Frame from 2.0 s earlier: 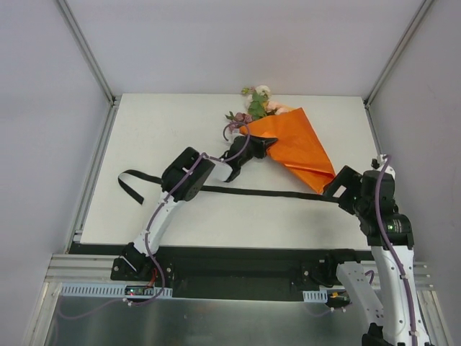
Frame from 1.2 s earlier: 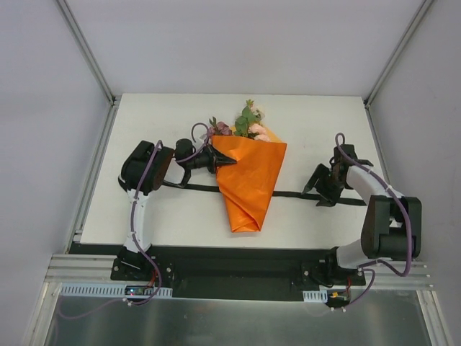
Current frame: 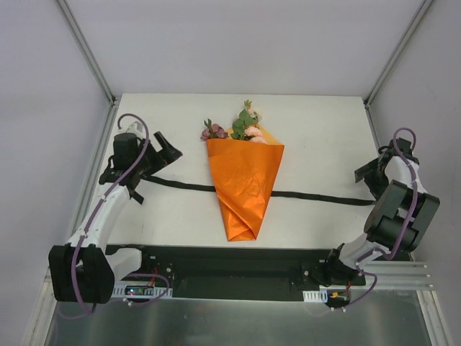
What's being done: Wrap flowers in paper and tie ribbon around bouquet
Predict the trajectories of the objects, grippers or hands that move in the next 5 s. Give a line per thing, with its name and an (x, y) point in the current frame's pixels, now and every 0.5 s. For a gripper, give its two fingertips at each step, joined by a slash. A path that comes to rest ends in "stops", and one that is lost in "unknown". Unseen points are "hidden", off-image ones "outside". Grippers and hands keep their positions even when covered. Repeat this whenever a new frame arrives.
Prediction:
black ribbon: (238, 191) (238, 191) (238, 191) (238, 191) (242, 191) (253, 189) (258, 187) (224, 182) (221, 181) (223, 181) (225, 180)
robot's left gripper: (162, 164)/(181, 153) (143, 187)/(157, 169) (137, 190)/(148, 175) (146, 180)/(146, 179) (156, 172)/(156, 172) (187, 159)/(187, 158) (177, 164)/(178, 164) (174, 182)/(174, 182) (173, 190)/(174, 190) (184, 175)/(184, 174) (237, 145)/(237, 145)
robot's right gripper: (358, 183)/(373, 203) (361, 191)/(372, 209) (361, 194)/(372, 210) (339, 190)/(352, 207) (345, 190)/(357, 208) (353, 197)/(358, 202) (320, 161)/(320, 161) (215, 154)/(215, 154) (179, 172)/(180, 172) (221, 151)/(226, 151) (268, 186)/(275, 186)

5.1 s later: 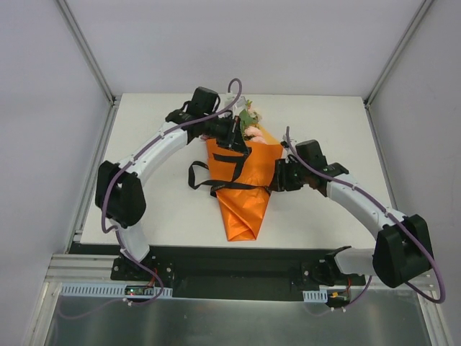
robot's left gripper: (249, 152)/(249, 152) (256, 163)/(256, 163) (255, 168)/(255, 168) (256, 182)/(257, 182) (247, 178)/(253, 179) (246, 181)/(252, 190) (256, 175)/(261, 189) (259, 185)/(259, 185) (257, 193)/(258, 194) (255, 187)/(255, 187) (254, 185)/(254, 185)
robot's right gripper: (270, 188)/(277, 187) (259, 193)/(268, 188) (262, 185)/(262, 185) (262, 178)/(262, 178) (263, 182)/(263, 182) (269, 182)/(269, 182) (267, 183)/(267, 183) (268, 178)/(268, 178) (266, 175)/(271, 175) (259, 196)/(268, 192) (250, 185)/(259, 180)

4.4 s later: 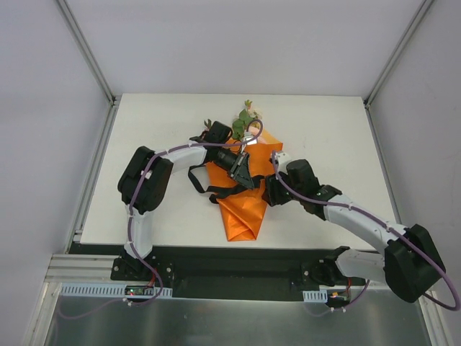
robot's left gripper: (255, 187)/(255, 187) (253, 185)/(254, 185) (253, 185)/(253, 185) (252, 186)/(253, 186) (252, 189)/(252, 189) (251, 186)/(251, 186) (251, 183)/(251, 183) (237, 181)/(240, 181) (184, 182)/(198, 177) (190, 171)/(196, 169) (185, 162)/(186, 162)
robot's right gripper: (263, 197)/(272, 192) (251, 187)/(260, 182) (251, 179)/(252, 178) (254, 189)/(261, 185) (247, 196)/(255, 190) (242, 192)/(252, 185) (246, 184)/(246, 184) (262, 193)/(262, 193) (260, 195)/(260, 195) (261, 195)/(261, 195) (260, 190)/(260, 190)

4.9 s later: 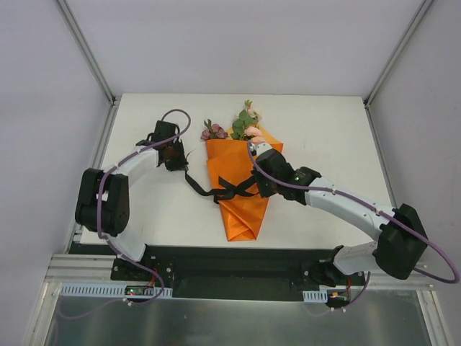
black ribbon: (226, 188) (229, 189) (233, 190) (232, 191) (232, 191) (231, 190) (231, 189) (231, 188) (232, 187) (234, 190) (236, 192)
robot's left gripper: (187, 168)/(187, 168) (177, 156)/(177, 156) (173, 175)/(184, 171) (202, 175)/(213, 190) (201, 180)/(207, 198) (209, 184)/(209, 185) (210, 182)/(210, 182) (205, 182)/(205, 181) (184, 182)/(185, 182) (182, 185)/(182, 185) (191, 183)/(192, 183)
robot's right gripper: (260, 188)/(260, 188) (262, 196)/(262, 196) (275, 197)/(275, 197) (270, 195)/(270, 195) (270, 196)/(270, 196) (269, 196)/(269, 196) (272, 197)/(272, 197) (275, 190)/(275, 190) (291, 184)/(291, 184) (289, 186)/(289, 186) (293, 203)/(293, 203)

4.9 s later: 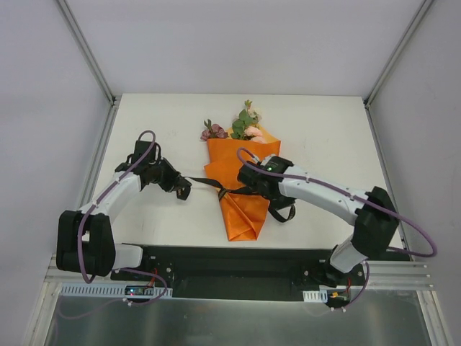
robot's left gripper: (190, 183)/(190, 183) (195, 177)/(195, 177) (201, 177)/(201, 177) (201, 179)/(201, 179) (202, 178)/(202, 178) (202, 178)/(202, 178) (202, 179)/(202, 179) (202, 181)/(202, 181) (203, 182)/(203, 182) (198, 182)/(199, 182) (170, 181)/(170, 181)
robot's right gripper: (292, 202)/(292, 202) (288, 193)/(288, 193) (293, 206)/(293, 206) (287, 198)/(300, 195) (241, 194)/(242, 194) (224, 204)/(224, 204) (236, 192)/(245, 190) (278, 191)/(292, 204) (274, 190)/(278, 196) (282, 192)/(282, 192) (298, 189)/(298, 189)

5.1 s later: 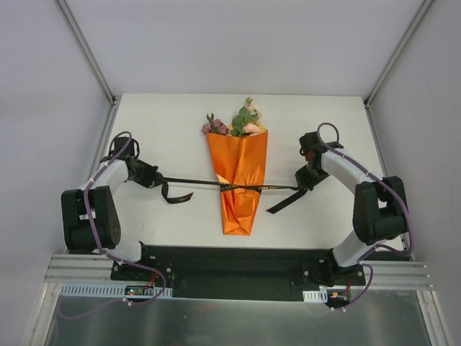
flower bouquet in orange paper: (238, 165) (241, 159) (242, 160) (244, 161) (246, 161) (249, 161) stops
robot's left gripper: (165, 181)/(166, 181) (150, 187)/(150, 187) (142, 194)/(143, 193) (139, 197)/(139, 197) (141, 198)/(141, 198) (143, 188)/(147, 177) (184, 187)/(195, 171) (189, 192)/(204, 178) (186, 194)/(200, 182) (197, 199)/(209, 186) (211, 199)/(219, 189)
robot's right gripper: (301, 188)/(301, 188) (314, 195)/(314, 195) (323, 195)/(323, 195) (332, 197)/(332, 197) (334, 198)/(334, 198) (342, 193)/(342, 193) (331, 179)/(344, 193) (325, 178)/(340, 190) (328, 180)/(342, 190) stops

